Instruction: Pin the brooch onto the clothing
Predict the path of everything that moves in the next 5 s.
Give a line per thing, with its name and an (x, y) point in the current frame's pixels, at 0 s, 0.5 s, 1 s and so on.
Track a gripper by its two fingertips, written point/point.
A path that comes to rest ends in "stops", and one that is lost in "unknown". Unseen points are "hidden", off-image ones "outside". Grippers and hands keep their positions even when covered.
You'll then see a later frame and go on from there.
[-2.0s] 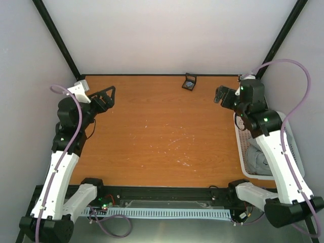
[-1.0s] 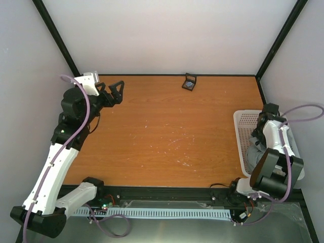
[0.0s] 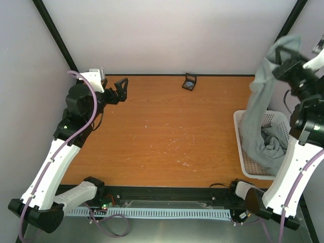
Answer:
grey button-up shirt: (266, 114) (251, 96) (229, 143) (229, 138) (229, 138) (230, 132) (180, 82) (172, 127) (174, 142) stops
white plastic basket: (267, 144) (267, 144) (269, 144) (270, 145) (270, 145) (270, 145) (254, 141) (252, 140) (258, 141) (267, 142) (268, 142)
robot's left gripper: (107, 79)/(127, 79) (102, 79)/(122, 77) (89, 81)/(109, 76) (100, 81)/(119, 77) (98, 81)/(119, 79) (95, 81)/(117, 80) (85, 75)/(108, 74) (74, 78)/(98, 73) (108, 91)/(127, 86) (127, 131)/(143, 126) (136, 145)/(146, 140)
robot's right gripper: (279, 47)/(279, 47) (238, 15)/(238, 15) (193, 111)/(212, 112) (205, 131)/(222, 124) (212, 145)/(223, 133) (214, 128)/(214, 128) (187, 39)/(187, 39) (191, 66)/(194, 66) (199, 126)/(218, 125) (197, 118)/(215, 116) (177, 115)/(188, 109)

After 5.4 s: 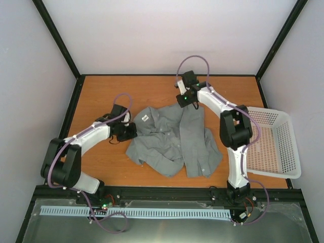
grey button-up shirt: (174, 142) (155, 99) (148, 100) (141, 113) (130, 117) (130, 119) (132, 122) stops
robot's left gripper: (136, 135)/(136, 135) (102, 79)/(103, 79) (59, 57)/(59, 57) (90, 84)/(106, 80) (111, 119)/(126, 111) (104, 145)/(113, 132) (106, 161)/(113, 145) (119, 128)/(131, 117) (131, 124)/(143, 116) (128, 114)/(142, 107) (128, 112)/(141, 105)
robot's right gripper: (182, 101)/(182, 101) (203, 60)/(203, 60) (232, 43)/(232, 43) (184, 71)/(198, 69) (161, 116)/(174, 112) (154, 138)/(158, 137) (172, 154)/(178, 153) (188, 140)/(201, 138) (193, 150)/(200, 147) (169, 120)/(169, 120) (215, 135)/(222, 138)

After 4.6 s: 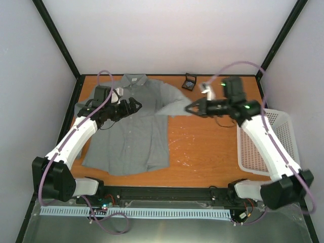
grey button-up shirt: (132, 122) (135, 124) (135, 124) (134, 125) (133, 127) (133, 127) (135, 125) (137, 124) (141, 125) (149, 126) (151, 127)
robot's left gripper: (128, 112)/(141, 105) (127, 112)/(141, 105) (128, 111)/(142, 104) (127, 111)/(142, 104) (129, 111)/(143, 105) (152, 99)/(159, 94) (166, 90)/(170, 84) (162, 86)/(169, 77) (107, 99)/(121, 92) (104, 117)/(118, 106) (76, 139)/(85, 124)
robot's right gripper: (184, 110)/(184, 110) (215, 131)/(223, 134) (196, 137)/(207, 137) (189, 151)/(193, 151) (167, 136)/(173, 136) (194, 121)/(204, 122) (199, 124)/(211, 124) (184, 128)/(198, 126) (150, 146)/(159, 141) (170, 147)/(178, 145) (169, 127)/(179, 123)

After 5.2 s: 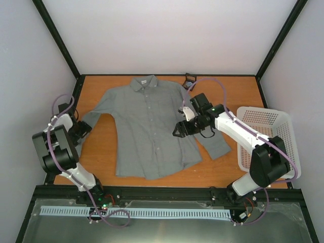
grey button-up shirt: (151, 128) (151, 128) (151, 129) (151, 129) (152, 129) (153, 132) (153, 132) (154, 132) stops
robot's left gripper: (79, 143)/(88, 132) (94, 137)/(95, 136) (94, 156)/(95, 153) (92, 123)/(100, 114) (111, 103)/(115, 100) (101, 104)/(107, 101) (123, 112)/(133, 109) (131, 150)/(138, 146) (126, 144)/(136, 138) (139, 127)/(148, 121) (131, 142)/(141, 136)
robot's right gripper: (174, 134)/(183, 131) (176, 133)/(185, 131) (176, 137)/(185, 136) (166, 137)/(174, 135) (156, 138)/(159, 137) (171, 150)/(174, 149) (173, 128)/(178, 127) (176, 122)/(180, 122) (180, 117)/(186, 117) (193, 119)/(199, 119) (192, 132)/(193, 132)

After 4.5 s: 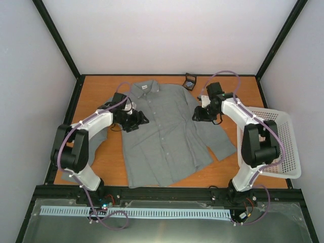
small black hinged box: (189, 83) (189, 83) (189, 83) (189, 83) (189, 83) (189, 83) (189, 83) (189, 83) (189, 83) (193, 83) (198, 86)
robot's left gripper: (139, 127)/(148, 122) (131, 142)/(141, 136) (124, 138)/(137, 130) (119, 113)/(133, 107) (116, 110)/(131, 106) (116, 115)/(131, 112) (115, 116)/(130, 112) stops
robot's right gripper: (193, 119)/(199, 119) (192, 132)/(194, 132) (193, 119)/(199, 120) (190, 88)/(205, 91) (185, 82)/(197, 83) (185, 83)/(193, 84) (184, 83)/(198, 84) (182, 85)/(197, 87) (184, 85)/(198, 87) (189, 87)/(203, 89) (194, 91)/(209, 92)

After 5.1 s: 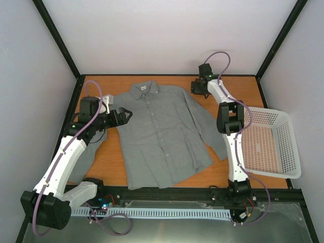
round blue brooch: hidden (200, 90) (200, 90) hidden hidden hidden hidden hidden (196, 95) (185, 107) (171, 110)
robot's left gripper: (117, 117)/(131, 113) (118, 117)/(132, 113) (118, 117)/(132, 113) (118, 117)/(132, 113) (118, 117)/(132, 113) (118, 117)/(132, 113) (118, 117)/(132, 113) (118, 117)/(132, 113) (118, 115)/(132, 111) (125, 109)/(138, 104) (127, 110)/(139, 103)
robot's right gripper: (194, 91)/(209, 92) (195, 84)/(206, 85) (195, 86)/(204, 87) (196, 89)/(204, 89) (197, 88)/(204, 88) (196, 89)/(205, 89) (198, 89)/(204, 89) (199, 88)/(205, 88) (196, 88)/(202, 88) (185, 97)/(190, 99) (175, 104)/(182, 105)

